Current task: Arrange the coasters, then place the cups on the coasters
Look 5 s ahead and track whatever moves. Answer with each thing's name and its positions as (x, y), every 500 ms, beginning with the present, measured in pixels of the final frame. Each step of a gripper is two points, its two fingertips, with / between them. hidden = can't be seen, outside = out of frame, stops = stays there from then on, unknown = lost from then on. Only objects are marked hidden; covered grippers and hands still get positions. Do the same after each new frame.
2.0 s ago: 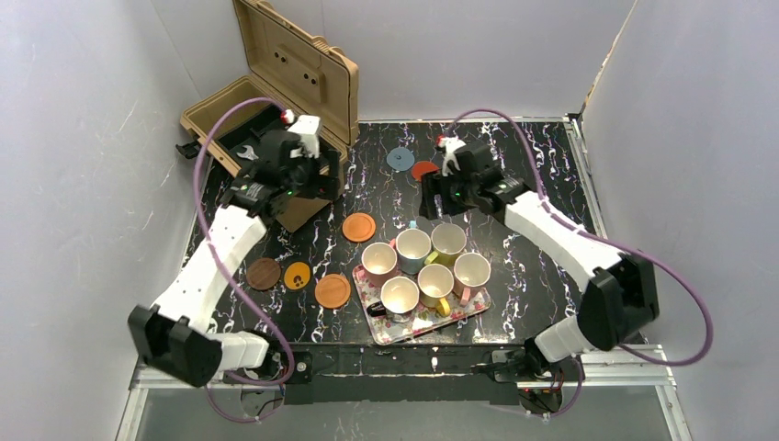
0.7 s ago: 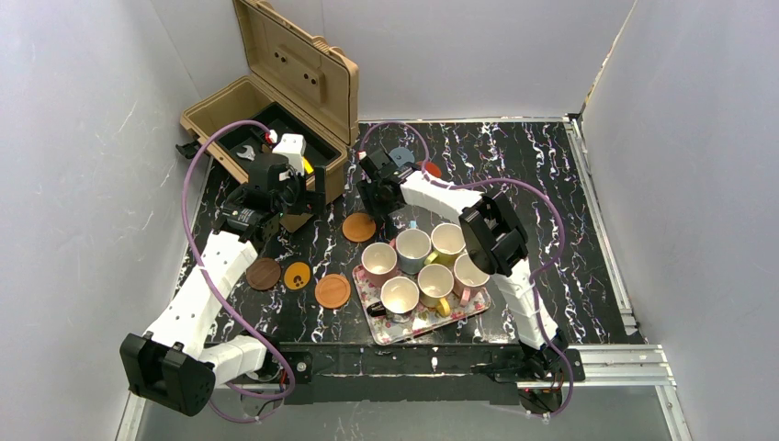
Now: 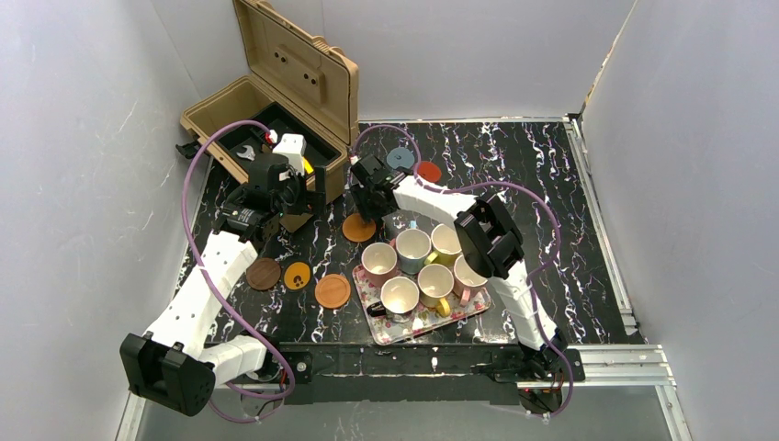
orange wooden coaster: (359, 227) (370, 224) (406, 219) (447, 215) (487, 212) (488, 212) (488, 212) (484, 210) (470, 204) (460, 199) (455, 196)
right gripper: (364, 220)/(376, 217) (376, 218)/(388, 214) (412, 213)/(423, 210) (453, 209)/(464, 208) (494, 206)/(505, 207) (493, 213)/(511, 219) (496, 219)/(514, 227) (494, 215)/(508, 223) (479, 205)/(495, 213) (469, 194)/(486, 204) (465, 187)/(481, 197)

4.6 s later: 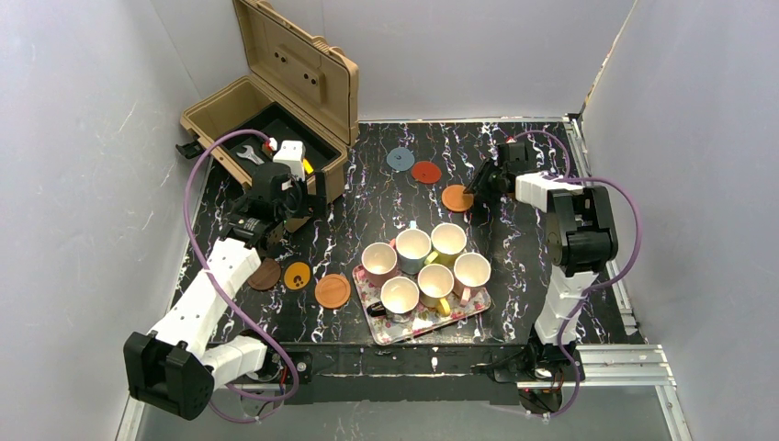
right gripper: (467, 191)/(484, 201) (464, 185)/(480, 195) (461, 183)/(477, 193) (463, 187)/(480, 195) (465, 205)/(485, 209) (466, 216)/(481, 217) (466, 212)/(479, 212) (464, 205)/(476, 205) (463, 201)/(475, 201) (446, 204)/(463, 204) (439, 206)/(458, 206)

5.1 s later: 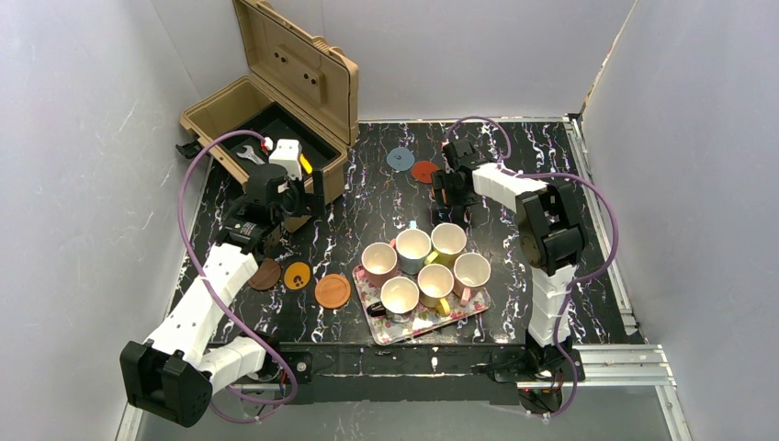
left gripper: (296, 216)/(318, 216) (296, 216)/(318, 216) (296, 216)/(318, 216) (296, 216)/(318, 216) (295, 224)/(317, 222) (302, 249)/(324, 246) (316, 282)/(337, 279) (323, 305)/(340, 304) (331, 312)/(346, 308) (333, 304)/(347, 300) (337, 287)/(351, 284)
right gripper: (438, 206)/(458, 206) (437, 201)/(456, 201) (437, 200)/(456, 200) (437, 199)/(457, 199) (450, 199)/(470, 199) (466, 205)/(488, 205) (476, 217)/(498, 218) stops

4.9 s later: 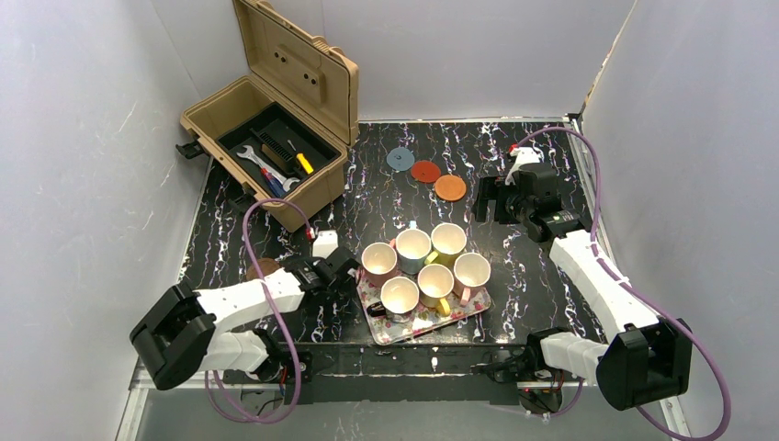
orange wooden coaster: hidden hidden hidden (360, 228) (366, 224) (366, 224) (366, 224) (366, 224) (366, 224) (366, 224) (394, 223)
left gripper: (337, 291)/(351, 287) (336, 277)/(351, 274) (345, 258)/(360, 257) (354, 244)/(370, 245) (352, 234)/(370, 233) (325, 197)/(346, 195) (296, 192)/(317, 186) (275, 195)/(296, 186) stops
right gripper: (478, 220)/(500, 222) (477, 222)/(499, 223) (476, 222)/(497, 224) (473, 222)/(494, 224) (464, 213)/(486, 213) (443, 202)/(465, 201) (407, 201)/(427, 197) (376, 208)/(394, 203) (373, 215)/(389, 212) (374, 218)/(387, 214) (403, 218)/(417, 215)

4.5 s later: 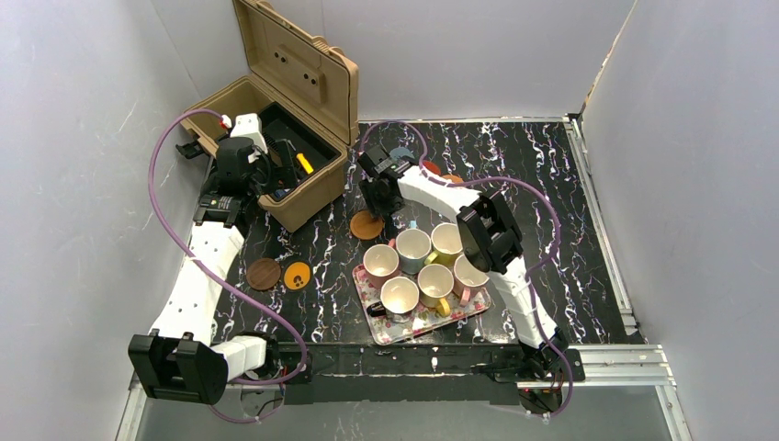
orange wooden coaster: (366, 224) (397, 223) (427, 222) (457, 221) (458, 220) (458, 220) (462, 219) (467, 216) (472, 214) stops
left gripper: (275, 195)/(296, 186) (275, 195)/(296, 187) (276, 196)/(297, 187) (276, 196)/(297, 188) (275, 202)/(296, 194) (274, 207)/(296, 201) (271, 213)/(293, 207) (266, 220)/(289, 213) (262, 226)/(286, 219) stops
right gripper: (374, 218)/(387, 214) (406, 218)/(419, 215) (438, 218)/(451, 215) (470, 218)/(482, 216) (473, 215)/(488, 214) (475, 212)/(493, 212) (478, 211)/(496, 213) (481, 211)/(498, 213) (484, 211)/(500, 214) (484, 211)/(504, 214) (480, 224)/(500, 226)

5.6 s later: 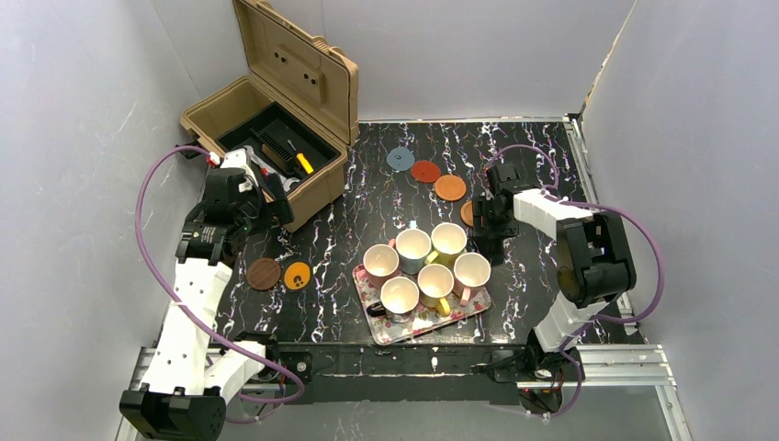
small yellow-orange coaster with black marks: (297, 275) (297, 275) (297, 275) (297, 275) (297, 275) (297, 275) (297, 275) (297, 275) (297, 275) (302, 272) (310, 266)
left gripper: (263, 228)/(287, 220) (264, 227)/(288, 220) (265, 229)/(290, 221) (272, 239)/(296, 232) (279, 249)/(302, 242) (287, 261)/(308, 253) (296, 278)/(316, 268) (295, 285)/(312, 275) (299, 280)/(315, 272) (305, 274)/(321, 266) (313, 267)/(329, 260)
right gripper: (478, 235)/(494, 235) (478, 228)/(494, 228) (478, 222)/(493, 222) (478, 220)/(494, 220) (477, 217)/(496, 217) (477, 215)/(497, 215) (478, 217)/(499, 218) stops

